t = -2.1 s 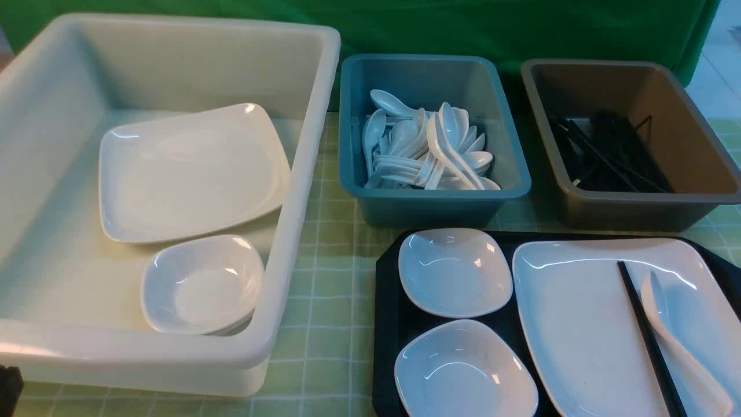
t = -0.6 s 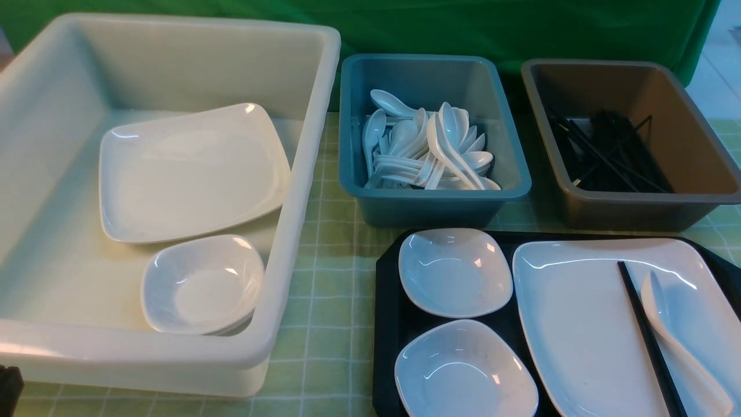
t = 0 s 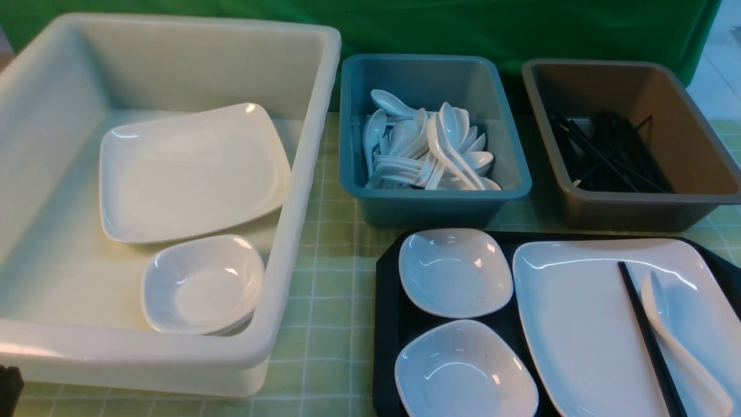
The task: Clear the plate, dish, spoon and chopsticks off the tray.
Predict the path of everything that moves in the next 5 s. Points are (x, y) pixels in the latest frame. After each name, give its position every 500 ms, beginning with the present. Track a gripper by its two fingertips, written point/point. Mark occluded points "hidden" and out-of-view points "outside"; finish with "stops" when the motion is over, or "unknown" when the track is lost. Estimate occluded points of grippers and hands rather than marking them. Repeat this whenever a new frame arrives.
white soup spoon: (681, 345) (681, 345) (681, 345) (710, 254) (629, 169) (516, 158) (402, 147) (380, 145) stops
black chopsticks: (653, 346) (653, 346) (653, 346) (653, 346) (653, 346) (653, 346) (653, 346) (644, 346) (651, 247) (668, 95) (581, 125)
robot's right gripper: outside outside (681, 372)/(715, 369) (712, 355)/(717, 354) (494, 76)/(501, 73) (457, 112)/(479, 101) (655, 282)/(659, 280) (626, 380)/(658, 373) (642, 377)/(652, 375) (657, 89)/(667, 87) (608, 92)/(627, 90)

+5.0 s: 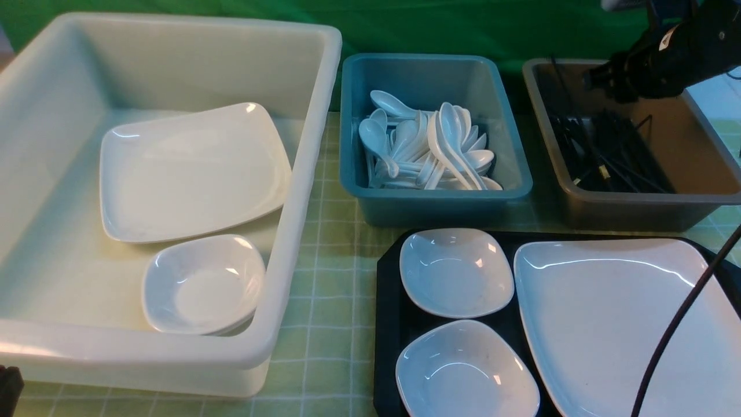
black chopsticks: (581, 125) (577, 148) (577, 148) (577, 148) (577, 148) (577, 148) (577, 148) (577, 148) (577, 148) hidden (577, 148)
small white dish: (465, 375) (465, 375) (465, 375) (465, 375) (465, 375) (469, 378) (482, 377) (443, 260) (285, 130) (188, 215) (188, 271)
robot's right gripper: (608, 92)/(627, 90) outside outside (671, 395)/(681, 389) (512, 355)/(531, 337) (488, 360)/(509, 338) (503, 374)/(509, 367) (531, 243)/(533, 241) (276, 87)/(278, 86) (231, 200)/(234, 199) (209, 226)/(226, 218)

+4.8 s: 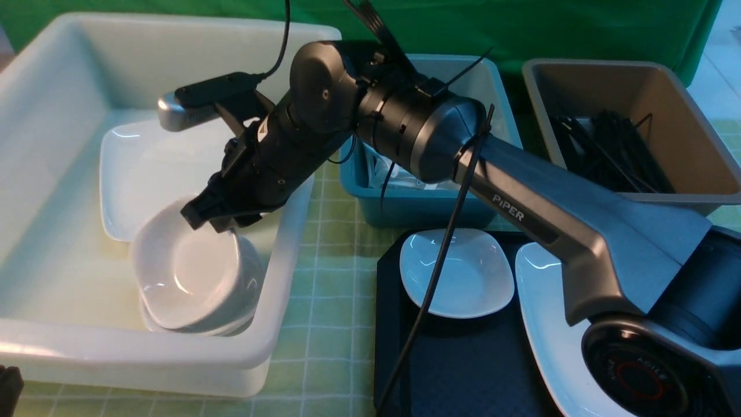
small white dish: (188, 263) (189, 284) stops
small white dish: (455, 272) (455, 272) (455, 272) (455, 272) (455, 272) (454, 275) (451, 289) (458, 276) (376, 154) (222, 205) (177, 257)
robot's right gripper: (217, 226)/(224, 222) (228, 185)/(250, 172) (426, 28)/(427, 28) (489, 249)/(503, 245) (489, 251)/(516, 242) (472, 263)/(499, 252) (461, 289)/(484, 278) (485, 258)/(488, 257) (442, 139)/(444, 138) (201, 177)/(204, 176) (201, 233)/(209, 228)

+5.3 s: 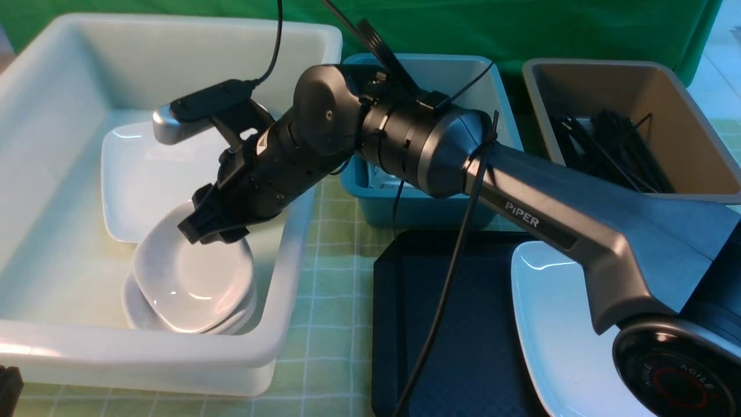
small white dish: (193, 266) (193, 279) (188, 285) stops
robot's left gripper: (12, 369)/(13, 369) (12, 369)/(13, 369) (12, 369)/(13, 369) (12, 369)/(13, 369) outside outside outside outside (446, 283)/(447, 283) (508, 315)/(526, 315) (505, 329)/(539, 324)
robot's right gripper: (197, 236)/(223, 221) (227, 149)/(253, 127) outside (737, 129)/(740, 126) outside outside outside outside outside stops

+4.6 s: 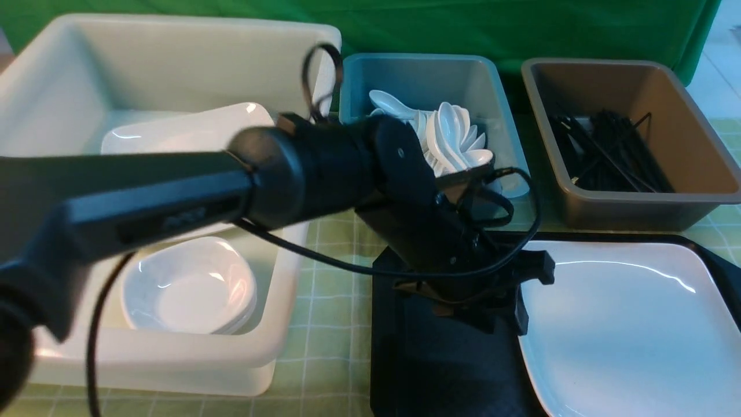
white square plate: (629, 335) (629, 335) (638, 334) (625, 232) (361, 88) (161, 83) (168, 139) (189, 154) (197, 171) stops
robot's left gripper: (504, 320)/(530, 319) (507, 337)/(540, 330) (546, 341)/(554, 339) (564, 247)/(566, 246) outside (26, 72)/(28, 70) (101, 158)/(102, 157) (117, 171)/(119, 170) (81, 169)/(108, 151) (49, 83)/(49, 83) (57, 93)/(57, 93)
robot's right gripper: outside outside outside outside outside outside outside outside outside outside (717, 291)/(720, 288)

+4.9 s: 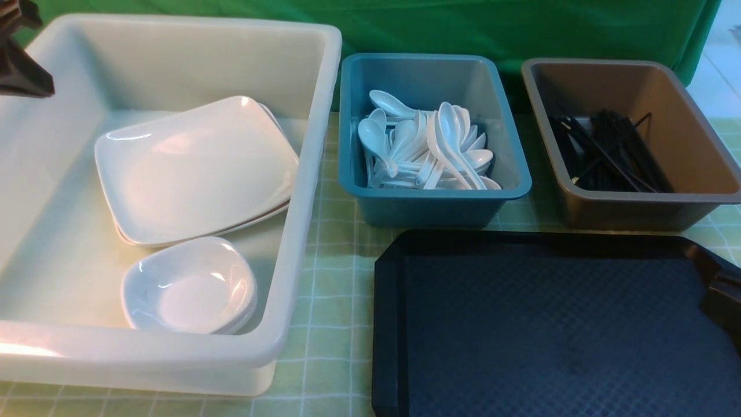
robot's left gripper: (52, 85)/(52, 85) (70, 119)/(70, 119) (45, 85)/(45, 85) (44, 84)/(44, 84) (31, 125)/(31, 125) (52, 283)/(52, 283) outside outside (27, 373)/(27, 373) stops
robot's right gripper: (718, 290)/(719, 288) (716, 293)/(721, 285) (713, 316)/(721, 306) outside outside outside stops

